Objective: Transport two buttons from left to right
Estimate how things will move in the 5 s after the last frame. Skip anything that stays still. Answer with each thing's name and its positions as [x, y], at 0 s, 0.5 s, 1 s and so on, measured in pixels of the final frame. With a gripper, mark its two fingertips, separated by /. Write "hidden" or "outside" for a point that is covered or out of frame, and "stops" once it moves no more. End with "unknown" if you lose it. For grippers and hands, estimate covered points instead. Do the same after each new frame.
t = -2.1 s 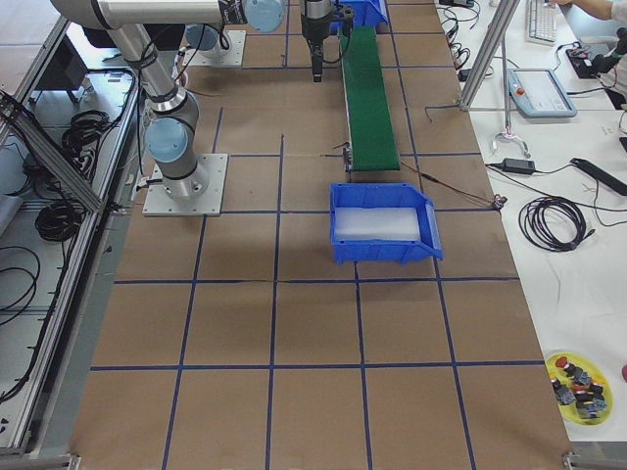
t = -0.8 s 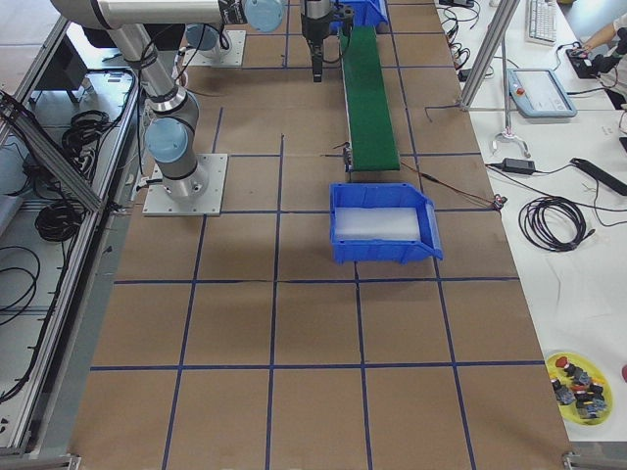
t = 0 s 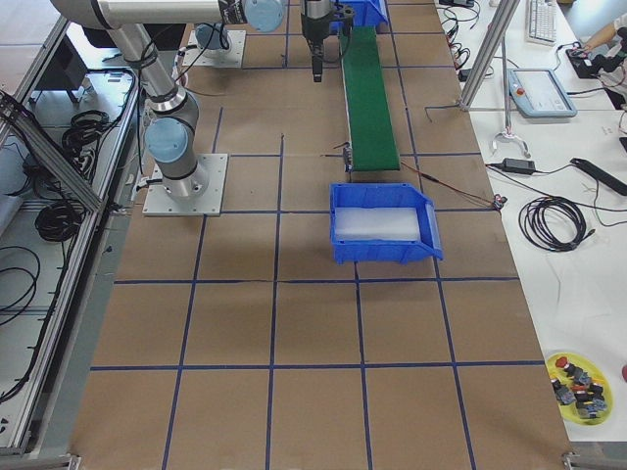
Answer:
robot's left gripper: outside outside outside outside outside outside outside/[334, 5] [331, 2]/[333, 11] [329, 9]/[330, 18] stops

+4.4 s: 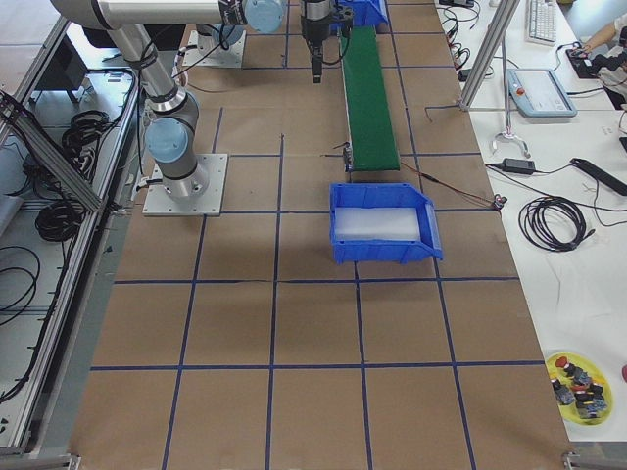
yellow-capped push button: hidden hidden hidden hidden hidden hidden [365, 31] [364, 35] [363, 39] [363, 42] [363, 45]
robot's left gripper: [329, 10]/[330, 19] [331, 10]/[331, 15] outside outside outside [366, 4]/[366, 9] [364, 29]/[364, 35] [360, 36]/[360, 41] [358, 37]/[358, 43] [362, 20]/[363, 33] outside/[365, 4]

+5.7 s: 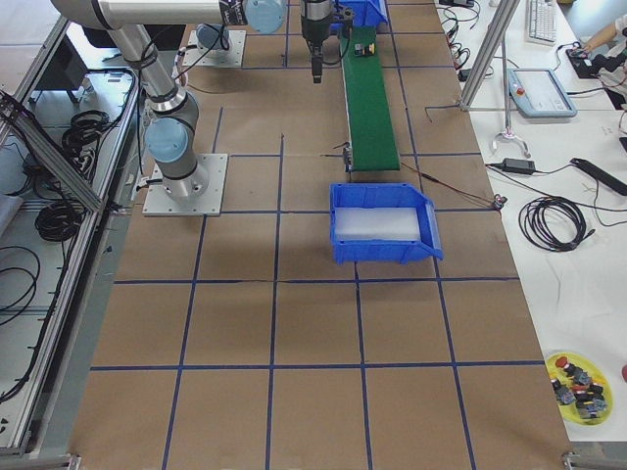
yellow-capped push button: [364, 50] [365, 53] [366, 57] [366, 61] [367, 64] [367, 68] [367, 71] [368, 75] [369, 78] [369, 82] [370, 86]
robot's left gripper: outside outside outside outside outside/[359, 6] [355, 4]/[355, 13] [354, 6]/[355, 14] [354, 7]/[355, 12] [356, 3]/[357, 7] outside outside

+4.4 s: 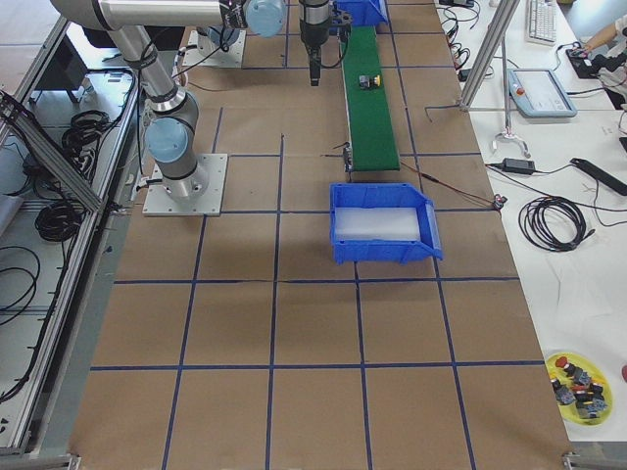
yellow-capped push button: [369, 81] [370, 85] [371, 89] [371, 93] [372, 97] [372, 101] [373, 105] [373, 108] [374, 112] [375, 117] [376, 121]
red-capped push button: hidden hidden hidden [360, 8] [360, 18] [359, 28] [359, 33] hidden hidden hidden hidden
robot's left gripper: outside outside outside [360, 10]/[360, 15] [356, 22]/[356, 27] [359, 28]/[358, 33] [360, 26]/[360, 34] [363, 12]/[362, 24] outside/[353, 2] outside outside
robot's right gripper: [315, 65]/[315, 85] [314, 66]/[314, 86] [315, 66]/[315, 86] [315, 66]/[315, 86] [316, 67]/[316, 87] [317, 67]/[317, 87] [338, 74]/[339, 94] [364, 89]/[366, 109] [387, 95]/[389, 115] [387, 97]/[389, 118] [379, 107]/[380, 127]

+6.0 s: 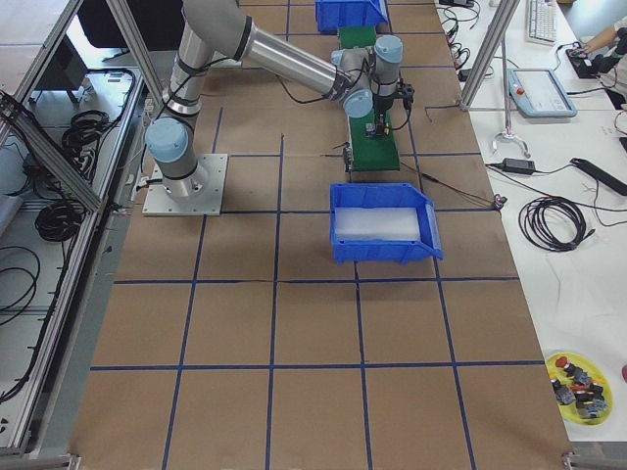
yellow-capped push button: [377, 129] [379, 124] [383, 126] [381, 144] [373, 173] [364, 201] [358, 221] stops
red-capped push button: hidden hidden [364, 61] [365, 62] [365, 66] [365, 70] [366, 73] [367, 77] [367, 81] [368, 85] hidden
robot's right gripper: [377, 125]/[377, 138] [377, 126]/[377, 134] [385, 119]/[386, 127] [385, 153]/[388, 164] [382, 197]/[385, 208] [366, 211]/[369, 221] [359, 220]/[362, 230] [357, 223]/[359, 233] [356, 218]/[360, 237] [359, 212]/[364, 236] [359, 192]/[365, 217]

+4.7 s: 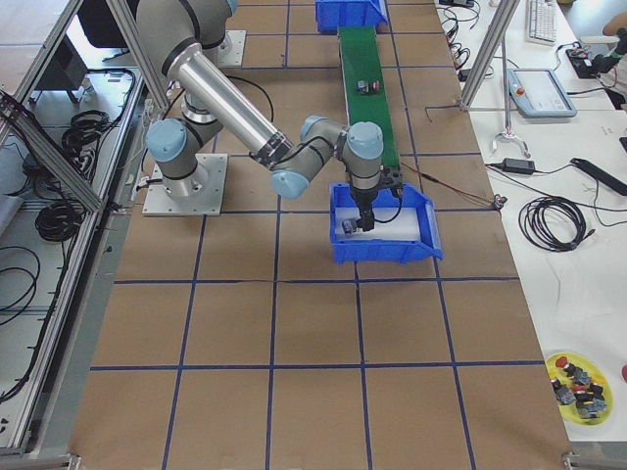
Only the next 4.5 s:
red-capped push button: [368, 87] hidden [369, 97] [370, 99] [371, 103] [371, 107] [372, 111] [373, 115] [373, 119] [374, 123]
robot's right gripper: [361, 207]/[366, 231] [358, 178]/[364, 203] [370, 142]/[376, 166] [377, 91]/[379, 111] [371, 83]/[372, 103] [367, 92]/[368, 112] [371, 97]/[373, 117] [374, 102]/[375, 121] [373, 109]/[374, 128] [374, 117]/[376, 134]

